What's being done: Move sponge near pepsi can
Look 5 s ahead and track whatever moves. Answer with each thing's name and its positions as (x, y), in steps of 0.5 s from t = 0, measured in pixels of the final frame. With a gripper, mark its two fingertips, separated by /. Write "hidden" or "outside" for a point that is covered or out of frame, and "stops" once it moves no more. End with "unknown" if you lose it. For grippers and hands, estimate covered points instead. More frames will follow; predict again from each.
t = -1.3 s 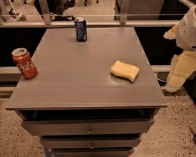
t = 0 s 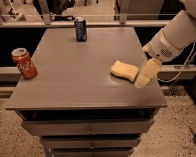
yellow sponge: (125, 71) (125, 71) (125, 68) (126, 64) (126, 59) (126, 58) (120, 56) (110, 51) (100, 45) (94, 41) (91, 40)
robot gripper: (138, 86)/(144, 49) (127, 86)/(136, 55) (124, 81)/(132, 57) (124, 73)/(130, 56) (124, 65)/(128, 56) (123, 64)/(127, 55) (118, 61)/(122, 53) (108, 57)/(112, 48) (98, 50)/(102, 42) (91, 46)/(96, 39) (89, 45)/(93, 37)

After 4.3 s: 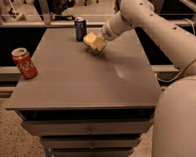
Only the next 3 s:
robot gripper: (92, 47)/(96, 39) (90, 45)/(94, 38) (89, 44)/(93, 37) (87, 46)/(95, 35) (87, 46)/(97, 33) (92, 45)/(103, 31) (105, 41)/(116, 28)

